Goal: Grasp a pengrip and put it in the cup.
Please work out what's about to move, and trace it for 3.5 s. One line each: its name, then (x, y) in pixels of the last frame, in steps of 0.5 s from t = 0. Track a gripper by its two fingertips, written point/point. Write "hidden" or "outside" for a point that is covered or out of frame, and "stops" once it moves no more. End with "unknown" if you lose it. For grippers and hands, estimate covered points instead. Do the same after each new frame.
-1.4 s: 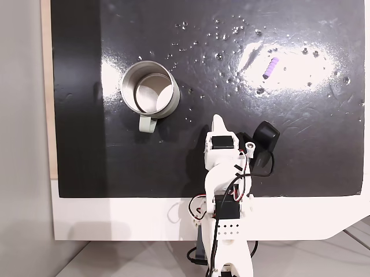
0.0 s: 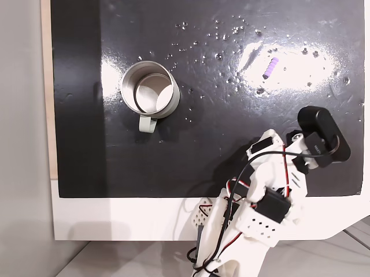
gripper: (279, 138)/(279, 138) (294, 107)/(294, 107) (290, 80)/(272, 59) (278, 76)/(260, 53) (272, 75)/(268, 71) (274, 74)/(274, 74) (245, 63)/(245, 63) (183, 99)/(183, 99)

